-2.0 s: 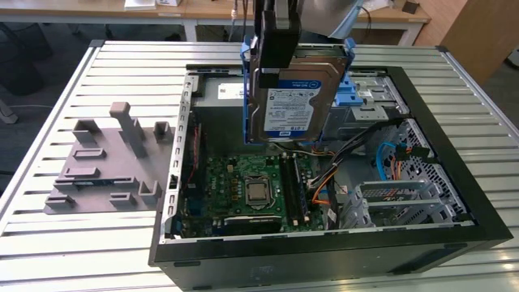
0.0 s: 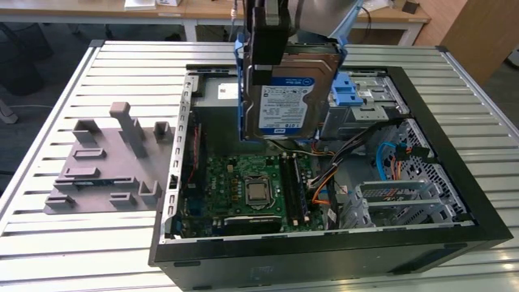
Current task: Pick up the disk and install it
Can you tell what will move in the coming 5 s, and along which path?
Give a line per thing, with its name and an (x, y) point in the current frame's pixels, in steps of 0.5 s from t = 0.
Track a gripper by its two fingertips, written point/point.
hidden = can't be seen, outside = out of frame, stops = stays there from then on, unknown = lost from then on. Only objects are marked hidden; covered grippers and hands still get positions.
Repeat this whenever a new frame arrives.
hard disk in blue caddy: (287, 92) (289, 94) (290, 95) (292, 97) (295, 98) (300, 100) (306, 102) (311, 104) (315, 107) (319, 109) (324, 111)
gripper: (257, 68)/(258, 83) (259, 67)/(260, 83) (261, 68)/(262, 83) (261, 71)/(263, 86) (264, 72)/(266, 88) (271, 73)/(273, 89) (276, 76)/(277, 92) (279, 79)/(281, 96) (283, 81)/(286, 98) (287, 83)/(290, 100) (291, 86)/(294, 103)

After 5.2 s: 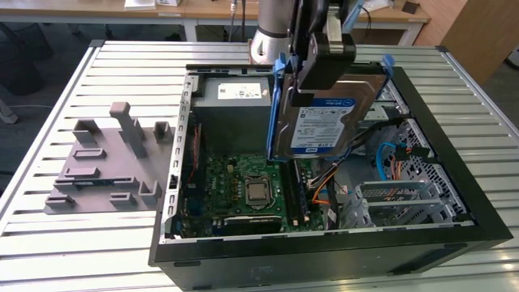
hard disk in blue caddy: (325, 112) (329, 114) (333, 116) (337, 119) (341, 121) (344, 123) (348, 126) (351, 129) (355, 131) (358, 133) (361, 135)
gripper: (294, 86)/(297, 104) (299, 89)/(302, 106) (303, 91)/(306, 109) (306, 93)/(310, 111) (308, 95)/(312, 113) (311, 97)/(315, 116) (314, 100)/(319, 118) (318, 103)/(323, 122) (322, 105)/(327, 125) (325, 107)/(330, 126) (328, 109)/(333, 129)

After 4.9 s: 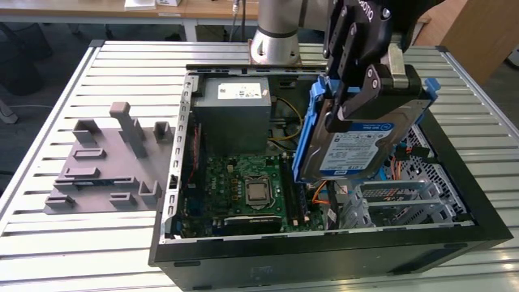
hard disk in blue caddy: (361, 135) (364, 135) (366, 136) (369, 137) (372, 138) (376, 138) (382, 139) (387, 139) (392, 140) (398, 140) (405, 140)
gripper: (327, 109)/(333, 128) (329, 110)/(335, 130) (331, 112)/(337, 131) (335, 112)/(341, 132) (339, 113)/(345, 132) (343, 113)/(350, 133) (350, 113)/(357, 133) (354, 114)/(361, 134) (360, 115)/(368, 135) (368, 116)/(376, 135) (374, 116)/(382, 135)

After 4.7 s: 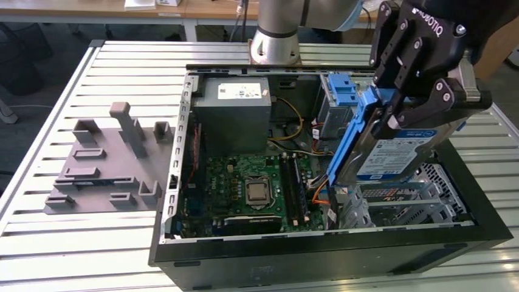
hard disk in blue caddy: (401, 140) (407, 140) (415, 140) (420, 141) (425, 142) (426, 143) (427, 145) (431, 145) (434, 146) stops
gripper: (370, 116)/(379, 135) (376, 116)/(384, 135) (380, 116)/(389, 136) (392, 118)/(401, 137) (397, 119)/(406, 138) (399, 120)/(408, 139) (401, 122)/(410, 141) (405, 123)/(415, 142) (408, 124)/(418, 143) stops

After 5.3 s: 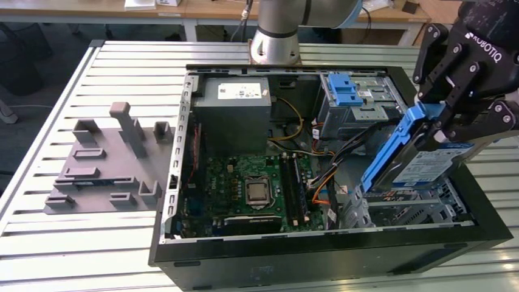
hard disk in blue caddy: (437, 150) (436, 159) (435, 161) (432, 164) (425, 171) (398, 197) (388, 207) stops
gripper: (411, 128)/(421, 147) (412, 135)/(423, 155) (411, 137)/(421, 157) (409, 139)/(419, 159) (407, 142)/(417, 161) (395, 137)/(417, 185) (395, 144)/(413, 183) (395, 147)/(410, 181) (396, 155)/(405, 175) (398, 163)/(401, 168) (399, 166)/(399, 166)

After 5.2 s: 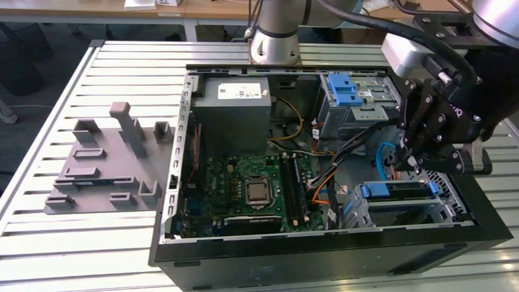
gripper: (398, 166)/(398, 167) (397, 168)/(397, 169) (395, 171)/(395, 171) (396, 171)/(396, 172) (401, 171)/(401, 171) (407, 169)/(407, 170) (409, 166)/(410, 166) (410, 164)/(410, 164) (411, 162)/(411, 162) (413, 158)/(413, 158) (415, 153)/(415, 154)

